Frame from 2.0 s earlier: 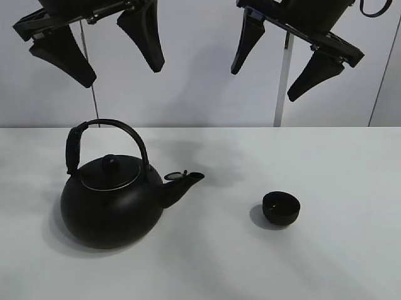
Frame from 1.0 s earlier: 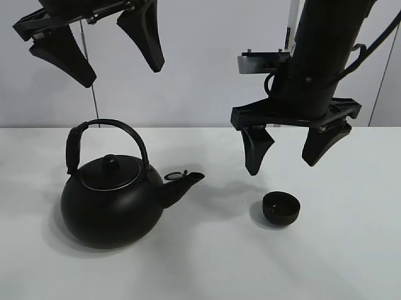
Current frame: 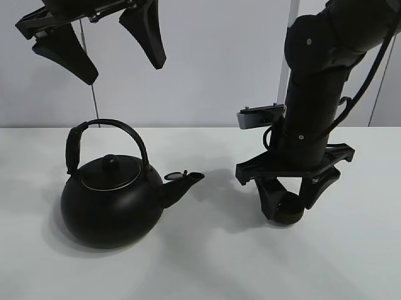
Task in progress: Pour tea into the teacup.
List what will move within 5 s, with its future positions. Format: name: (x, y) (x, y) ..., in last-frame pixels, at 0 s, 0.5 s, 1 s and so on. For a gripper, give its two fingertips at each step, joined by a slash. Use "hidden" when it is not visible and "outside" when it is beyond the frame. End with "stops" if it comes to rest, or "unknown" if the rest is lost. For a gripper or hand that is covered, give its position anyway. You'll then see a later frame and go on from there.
small black teacup: (286, 208) (281, 192) (254, 203) (236, 212) (233, 214) stops
right gripper: (270, 219)/(307, 208) (265, 203)/(299, 195) (239, 216)/(268, 207) (222, 225)/(248, 215) (220, 230)/(251, 216) (219, 235)/(262, 216) (238, 177)/(295, 166) (283, 91)/(349, 110) (286, 87)/(353, 107) (284, 83)/(351, 106) (274, 76)/(339, 104)

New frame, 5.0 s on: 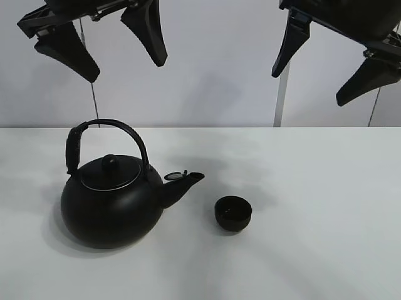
black teapot: (117, 194) (117, 194) (117, 194) (117, 194) (117, 194) (117, 194) (120, 192) (133, 183) (146, 174) (154, 168) (154, 166)
left gripper: (93, 81)/(160, 66) (91, 72)/(156, 64) (123, 66)/(108, 31) (87, 135)/(82, 131) (91, 146)/(83, 139) (89, 150)/(86, 141) (99, 160)/(105, 146) (117, 152)/(118, 136) (134, 145)/(131, 126) (146, 141)/(140, 120) (150, 139)/(144, 118)
right gripper: (274, 76)/(340, 105) (271, 67)/(334, 97) (268, 52)/(327, 82) (266, 42)/(323, 74) (266, 40)/(323, 72) stops

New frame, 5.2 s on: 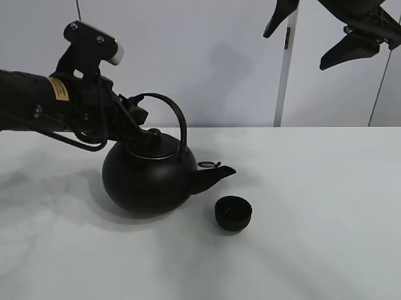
black teapot: (154, 166) (152, 170) (154, 161) (157, 157) (159, 157) (160, 157) (160, 157) (152, 150) (138, 155) (123, 176) (119, 189)
left gripper: (151, 139)/(145, 117) (150, 145)/(148, 119) (151, 136)/(152, 111) (157, 134)/(157, 107) (160, 136)/(163, 107) (161, 136)/(164, 107) (161, 136)/(164, 107) (155, 124)/(146, 100) (138, 127)/(122, 105) (116, 149)/(103, 127) (106, 163)/(98, 137)

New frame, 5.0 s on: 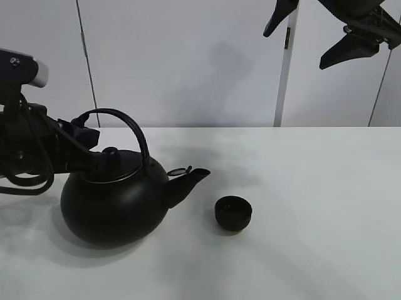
black teapot: (118, 190) (115, 198) (116, 200) (116, 204) (116, 205) (117, 205) (119, 204) (120, 204) stops
left gripper: (105, 164)/(98, 138) (102, 171)/(95, 145) (102, 171)/(96, 146) (103, 174)/(96, 150) (102, 177)/(97, 153) (103, 182)/(101, 150) (104, 188)/(104, 148) (106, 188)/(106, 148) (110, 188)/(111, 148) (110, 182)/(115, 142) (117, 163)/(105, 139)

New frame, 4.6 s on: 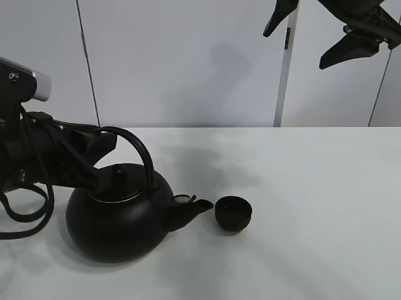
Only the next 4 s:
left gripper: (110, 181)/(115, 141) (118, 161)/(104, 138) (116, 146)/(95, 135) (108, 130)/(87, 127) (107, 88)/(85, 81) outside (88, 41)/(162, 23) (91, 53)/(165, 38) (94, 62)/(167, 49)
right gripper: (265, 36)/(321, 68) (265, 36)/(321, 68) (265, 36)/(321, 68) (265, 35)/(321, 67) (265, 35)/(321, 67) (264, 36)/(321, 69) (259, 41)/(315, 79) (257, 53)/(316, 92) (257, 61)/(318, 101)

